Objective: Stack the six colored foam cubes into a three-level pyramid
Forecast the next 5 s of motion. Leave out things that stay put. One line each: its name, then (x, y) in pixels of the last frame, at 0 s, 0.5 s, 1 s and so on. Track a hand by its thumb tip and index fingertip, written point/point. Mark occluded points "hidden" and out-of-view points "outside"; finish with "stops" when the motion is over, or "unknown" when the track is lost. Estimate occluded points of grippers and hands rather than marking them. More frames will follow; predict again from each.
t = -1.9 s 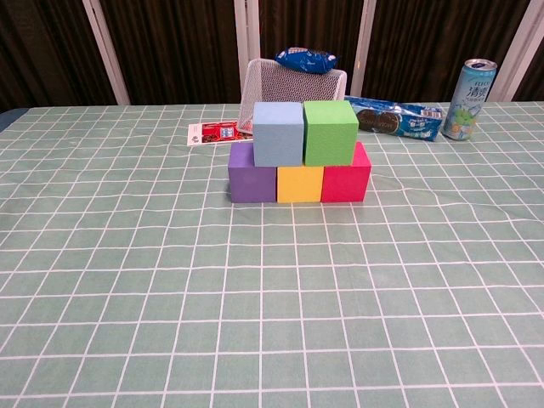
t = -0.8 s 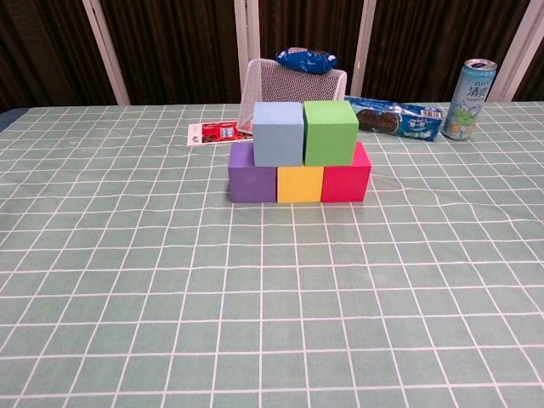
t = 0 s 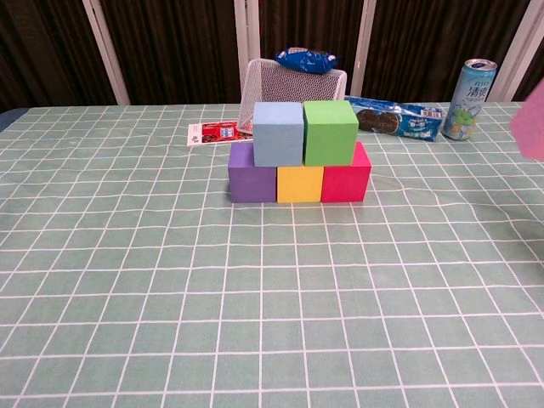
pink foam cube: (541, 123) (445, 13) (366, 36) (339, 57) (319, 73) (309, 78) (306, 81) (309, 83) (314, 83) stops
right robot hand: outside (460, 6)/(442, 0) (371, 33)/(360, 12) (339, 56)/(335, 33) (315, 73)/(315, 48) (305, 79)/(306, 53) (301, 82)/(303, 56) (305, 84)/(306, 58) (310, 84)/(311, 58) stops

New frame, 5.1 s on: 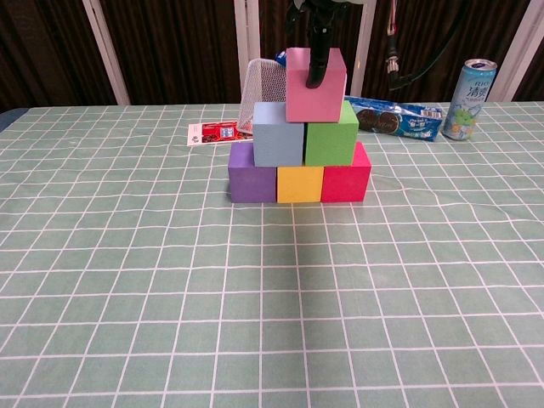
right robot hand: (311, 86)/(312, 60) (310, 87)/(311, 62) (309, 89)/(310, 64) (311, 90)/(311, 62) (315, 90)/(312, 57) (386, 66)/(381, 26) (473, 46)/(463, 4) outside outside outside outside
left robot hand: outside outside outside outside outside outside outside outside (84, 164)/(97, 75) (153, 189)/(166, 108) (183, 195)/(197, 118)

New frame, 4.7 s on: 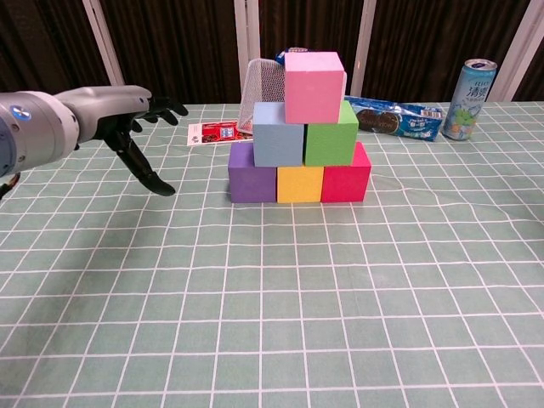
left robot hand: (173, 192)/(186, 113) (191, 197)/(204, 121) (207, 200)/(220, 126) (218, 202)/(230, 129) (224, 204)/(235, 131) (228, 204)/(240, 131) (232, 204)/(244, 132) (235, 206)/(247, 134) (237, 207)/(249, 134) (241, 207)/(252, 134) (243, 208)/(254, 134)

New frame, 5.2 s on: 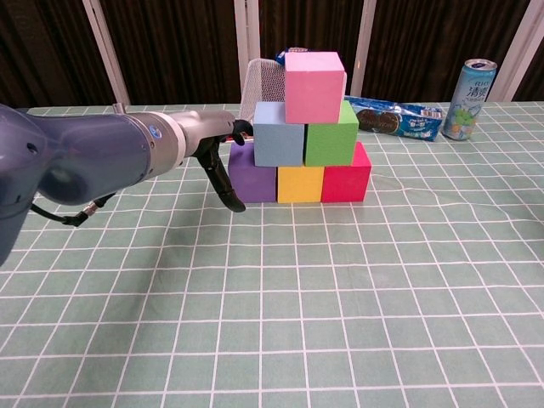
left robot hand: (243, 209)/(253, 134) (247, 209)/(258, 134) (235, 208)/(246, 136) (237, 201)/(248, 128) (245, 201)/(254, 130) (246, 201)/(256, 131) (247, 201)/(257, 130) (251, 201)/(260, 130) (239, 201)/(249, 130) (193, 189)/(203, 115) (158, 200)/(168, 128)

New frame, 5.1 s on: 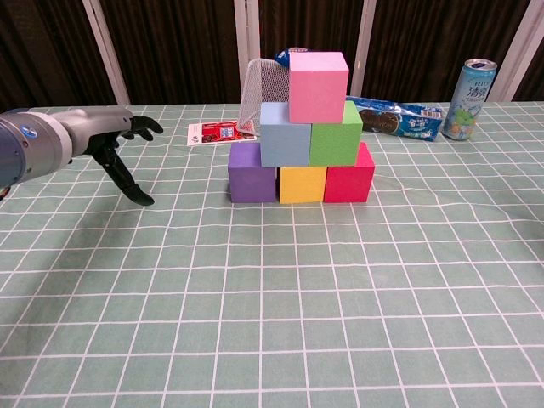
left robot hand: (152, 203)/(162, 132) (172, 220)/(183, 152) (189, 229)/(200, 162) (201, 233)/(212, 165) (212, 235)/(224, 168) (219, 236)/(230, 169) (223, 236)/(232, 170) (221, 238)/(231, 171) (210, 233)/(221, 164) (158, 203)/(172, 124) outside

